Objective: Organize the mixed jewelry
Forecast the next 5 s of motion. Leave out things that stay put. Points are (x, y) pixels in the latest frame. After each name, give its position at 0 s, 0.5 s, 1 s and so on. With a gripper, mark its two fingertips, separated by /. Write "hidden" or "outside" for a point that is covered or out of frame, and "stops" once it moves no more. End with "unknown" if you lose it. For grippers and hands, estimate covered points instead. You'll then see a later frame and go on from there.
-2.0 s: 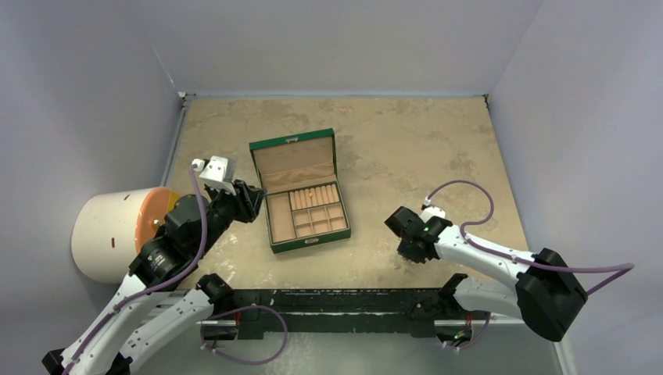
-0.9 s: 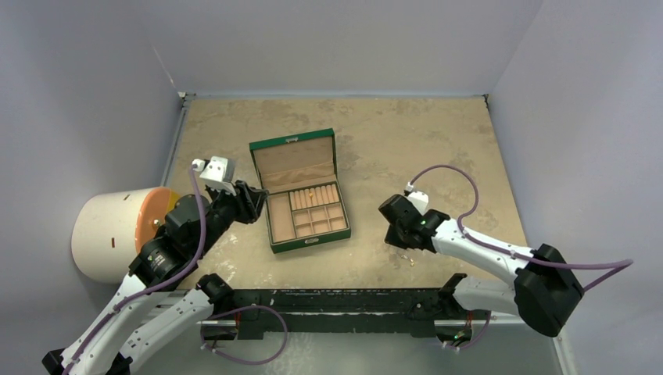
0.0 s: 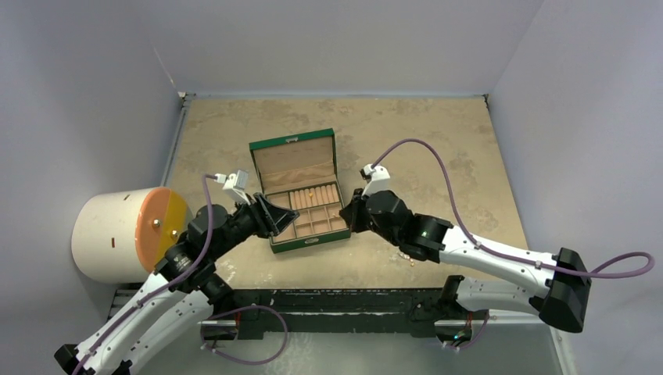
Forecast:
small gold ring: (339, 213) (308, 211) (305, 212) (305, 214) (305, 216) (312, 222) (322, 230) (315, 239) stops
robot's left gripper: (289, 212)/(297, 212) (296, 211)/(302, 212) (298, 211)/(302, 211) (301, 211)/(302, 211) (302, 211)/(303, 211) (306, 216)/(306, 217) (312, 227)/(312, 227) (312, 235)/(312, 235) stops
robot's right gripper: (340, 211)/(340, 211) (311, 208)/(311, 208) (307, 210)/(307, 210) (304, 211)/(304, 211) (305, 211)/(306, 211) (321, 223)/(325, 217) (324, 227)/(326, 221) (317, 239)/(317, 233) (314, 238)/(313, 233) stops

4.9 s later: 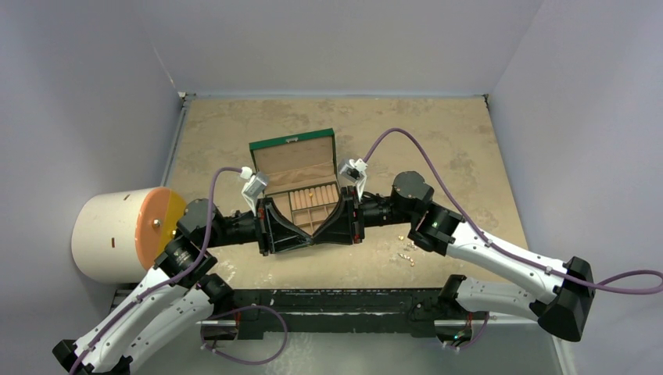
small gold ring: (312, 240) (312, 240) (316, 227) hidden hidden hidden hidden hidden hidden (314, 198) (314, 198)
robot's left gripper: (312, 238)/(312, 238) (312, 235)/(312, 237) (300, 217)/(307, 226) (269, 196)/(283, 202) (254, 189)/(269, 193) stops
robot's right gripper: (313, 238)/(313, 236) (313, 237)/(313, 237) (318, 226)/(318, 226) (329, 193)/(329, 193) (325, 193)/(325, 193) (318, 192)/(318, 192) (317, 193)/(317, 193) (315, 192)/(315, 192) (317, 186)/(320, 185) (357, 198)/(363, 198) (398, 224)/(406, 225)

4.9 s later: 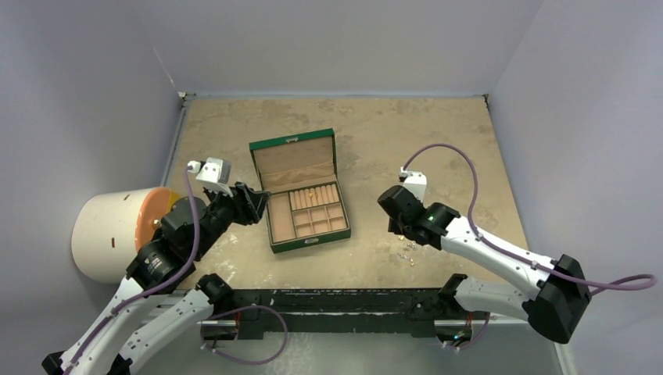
round gold earring: (401, 237) hidden hidden hidden hidden hidden hidden hidden hidden (336, 209) (336, 209)
robot's right gripper: (394, 221)/(402, 221) (402, 233)/(409, 234) (403, 234)/(406, 235) (403, 235)/(403, 235) (400, 228)/(400, 228) (375, 202)/(375, 202) (342, 194)/(342, 194) (334, 203)/(334, 203) (337, 206)/(337, 206) (341, 198)/(344, 198) (380, 219)/(384, 220)

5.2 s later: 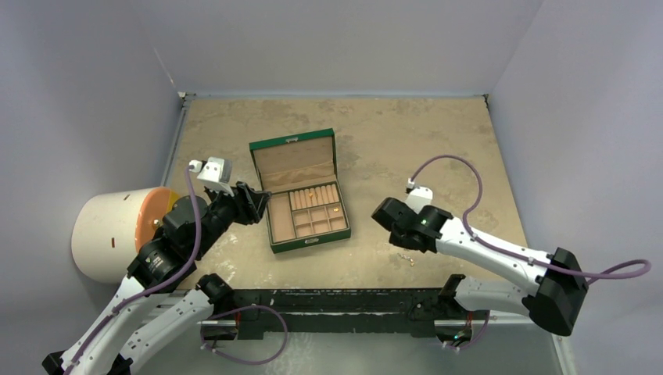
gold and pearl earring: (405, 257) hidden hidden hidden hidden hidden (377, 243) stops
robot's right gripper: (398, 236)/(403, 238) (412, 252)/(418, 255) (412, 255)/(417, 257) (414, 257)/(415, 258) (413, 258)/(413, 258) (405, 249)/(405, 249) (386, 238)/(386, 238) (393, 238)/(397, 240) (417, 255)/(422, 259) stops

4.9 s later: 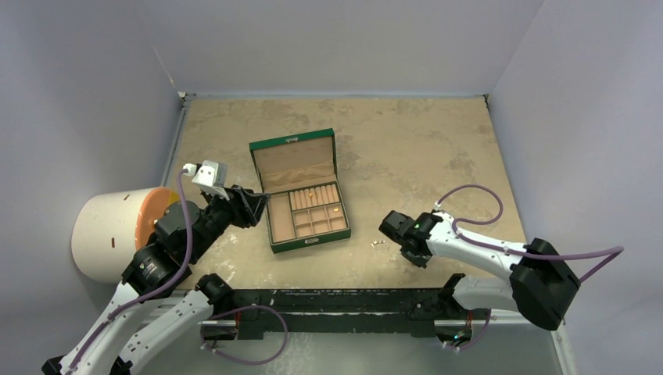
robot's right gripper: (414, 256)/(417, 258) (415, 258)/(415, 258) (415, 257)/(416, 258) (412, 258)/(414, 259) (412, 258)/(412, 258) (410, 255)/(410, 255) (401, 240)/(401, 240) (377, 210)/(377, 210) (370, 202)/(370, 202) (376, 221)/(379, 222) (374, 229)/(378, 230)

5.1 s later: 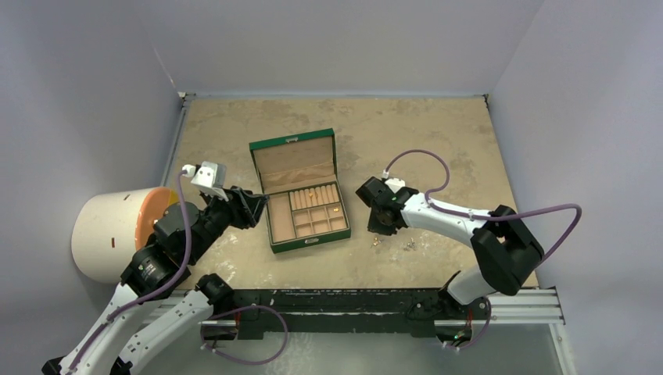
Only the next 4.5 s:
small gold earring: (376, 238) (376, 238) (375, 239) (374, 239) hidden hidden hidden (333, 213) stops
robot's right gripper: (374, 230)/(378, 231) (376, 234)/(380, 235) (374, 236)/(376, 236) (375, 236)/(375, 236) (376, 236)/(376, 236) (363, 211)/(363, 211) (340, 202)/(340, 202) (332, 208)/(332, 208) (331, 207)/(333, 207) (354, 210)/(357, 211)

